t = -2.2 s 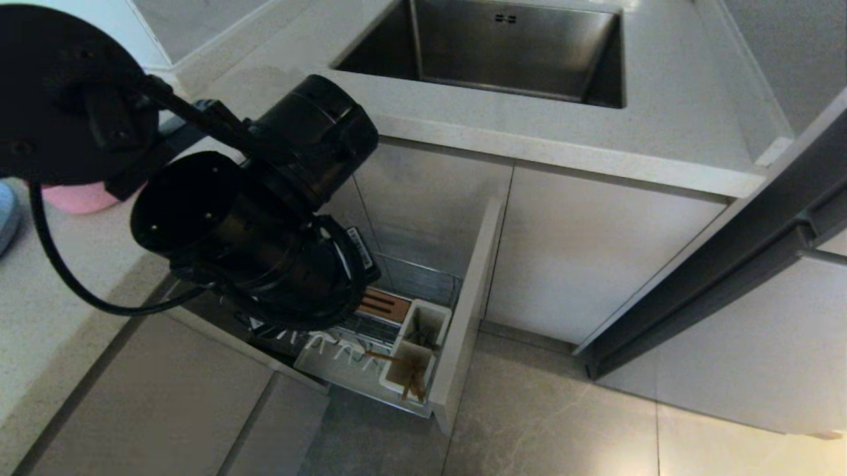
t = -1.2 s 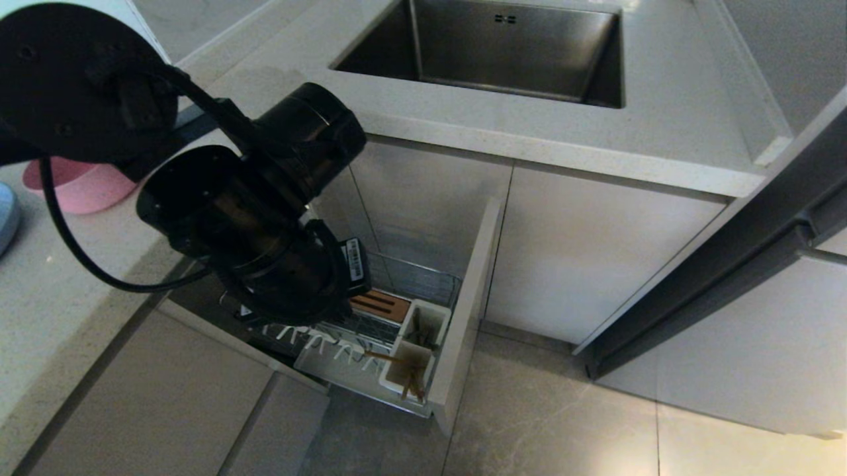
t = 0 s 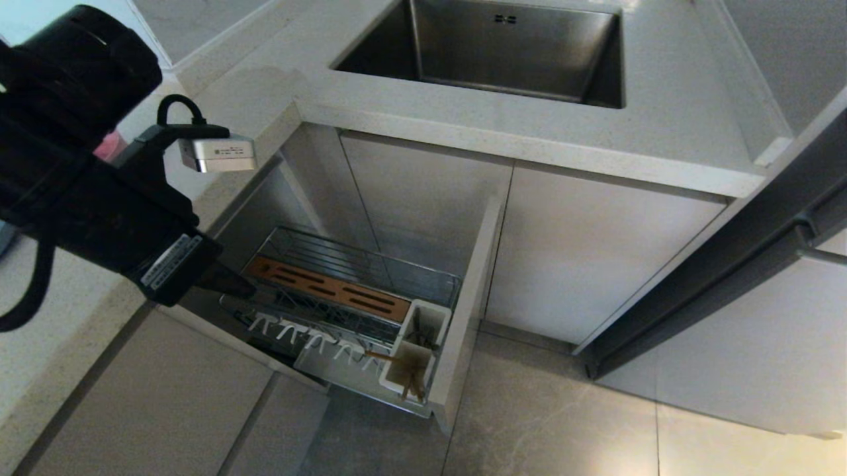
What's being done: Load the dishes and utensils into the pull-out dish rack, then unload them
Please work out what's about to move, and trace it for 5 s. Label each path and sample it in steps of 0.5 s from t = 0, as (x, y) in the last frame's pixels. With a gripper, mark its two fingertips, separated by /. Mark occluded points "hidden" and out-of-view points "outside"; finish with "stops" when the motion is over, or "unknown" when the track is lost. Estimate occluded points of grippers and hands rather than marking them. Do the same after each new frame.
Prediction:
robot's left gripper: (247, 289)/(248, 290) (271, 264)/(286, 296) (306, 273)/(333, 314) (367, 290)/(404, 327) (374, 305)/(412, 345) (387, 309)/(429, 344) (389, 316)/(432, 350) (392, 314)/(436, 346) (405, 319)/(428, 333) (410, 327)/(411, 328) (398, 316)/(419, 326)

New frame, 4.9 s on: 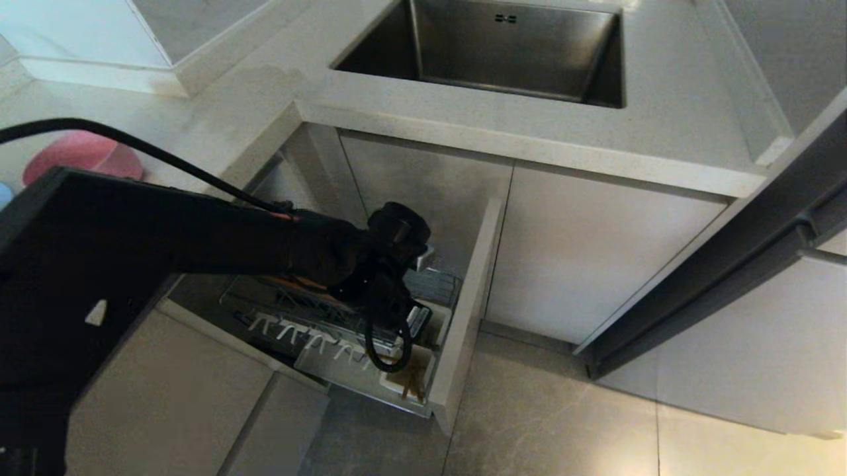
robot's left gripper: (403, 320)/(414, 326) (380, 324)/(420, 342) (380, 328)/(431, 344) (382, 329)/(437, 341) (377, 334)/(434, 346) (375, 337)/(432, 348) (385, 340)/(423, 346) (403, 344)/(404, 344) (403, 343)/(404, 343) (400, 325)/(401, 326) (389, 327)/(394, 328)

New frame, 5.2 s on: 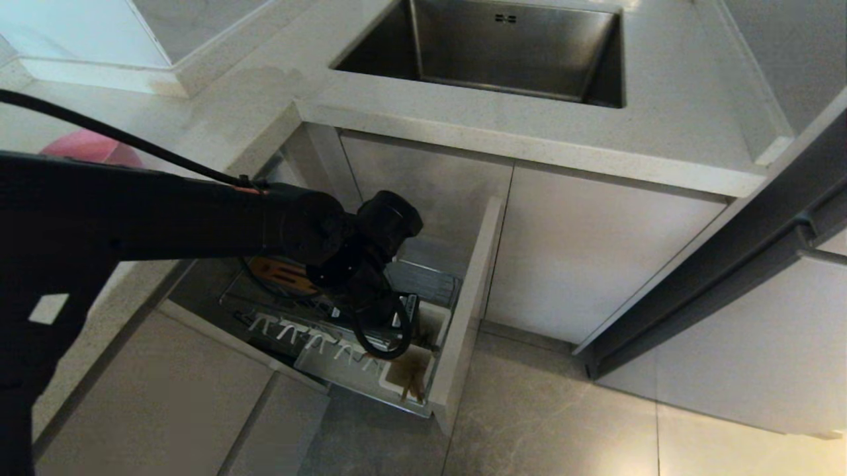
metal fork: (422, 332) hidden hidden hidden hidden hidden hidden hidden (412, 325) (402, 320) (376, 288)
robot's left gripper: (381, 326)/(404, 329) (373, 334)/(420, 338) (368, 340)/(423, 344) (366, 344)/(424, 346) (366, 346)/(426, 348) (384, 347)/(410, 347) (395, 347)/(398, 347) (394, 335)/(397, 335) (392, 317)/(396, 317) (383, 307)/(387, 307) (365, 290)/(369, 289)

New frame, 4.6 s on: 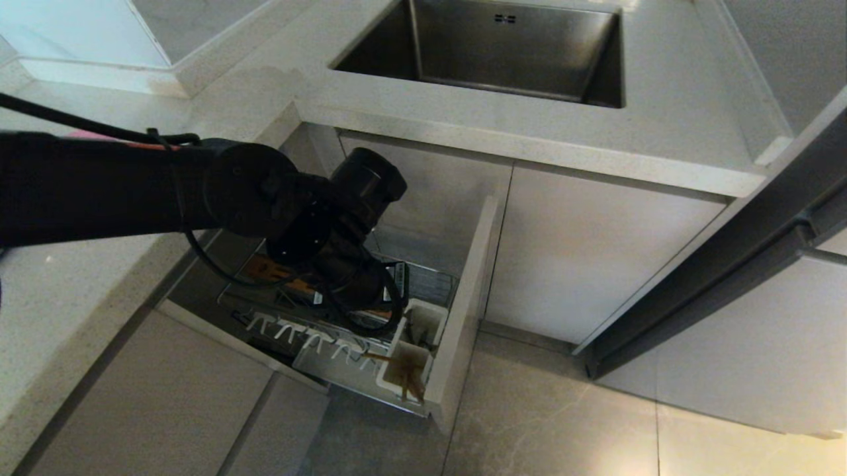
metal fork: (400, 317) (370, 281) (340, 245) (301, 200) (153, 57) hidden hidden hidden hidden hidden hidden
robot's left gripper: (381, 304)/(385, 304) (360, 285)/(364, 285) (331, 261)/(336, 261) (276, 194)/(280, 193) (22, 9)/(25, 5) outside outside outside outside outside outside

